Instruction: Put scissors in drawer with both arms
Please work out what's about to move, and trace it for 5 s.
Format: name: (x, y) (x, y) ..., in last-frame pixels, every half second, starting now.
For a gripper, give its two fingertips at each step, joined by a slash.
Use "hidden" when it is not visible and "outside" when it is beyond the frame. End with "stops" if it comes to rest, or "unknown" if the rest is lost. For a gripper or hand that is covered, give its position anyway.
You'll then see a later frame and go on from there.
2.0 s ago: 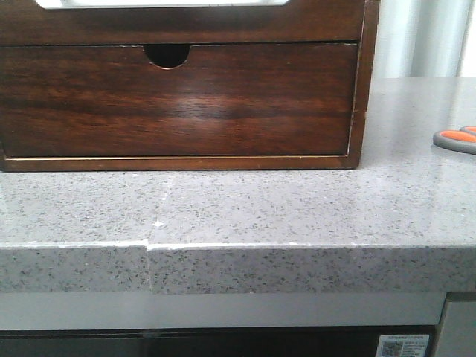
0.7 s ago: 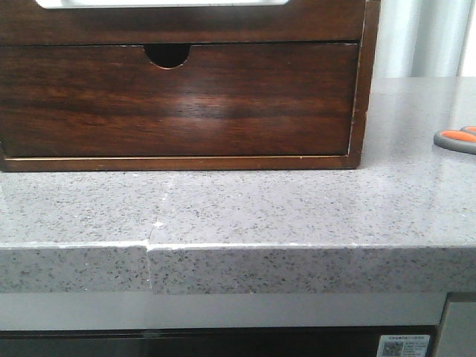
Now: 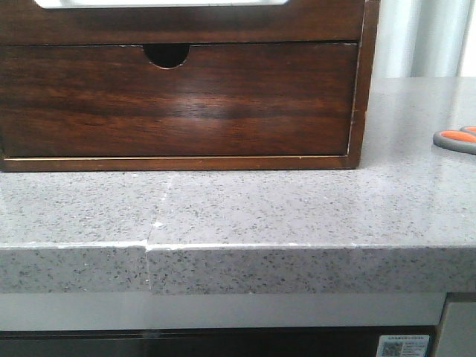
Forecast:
left gripper: outside outside outside outside outside outside outside outside (100, 21)/(78, 13) (97, 12)/(80, 5) (96, 5)/(89, 0)

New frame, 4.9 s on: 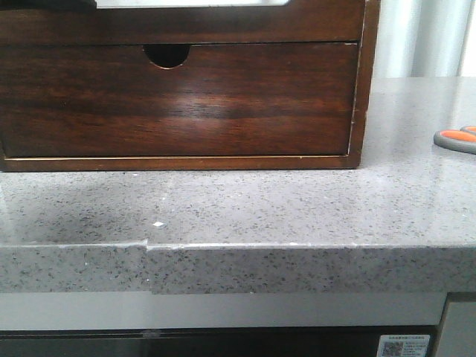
dark wooden drawer with white handle: (178, 21) (181, 21) (188, 22) (195, 25) (199, 27) stops
left gripper: (96, 5)/(89, 0) (95, 5)/(89, 0) (67, 3)/(62, 0) (42, 2)/(38, 0) (35, 3)/(31, 0) outside outside outside outside outside outside

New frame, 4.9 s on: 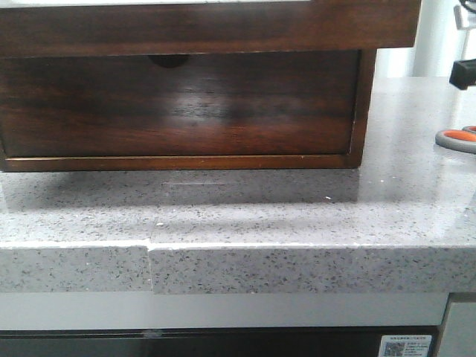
grey and orange scissors: (464, 141) (463, 141) (460, 141) (467, 125) hidden hidden hidden hidden hidden hidden hidden
right gripper: outside outside (475, 152)/(475, 135) (475, 134)/(475, 118) outside outside outside outside outside outside outside

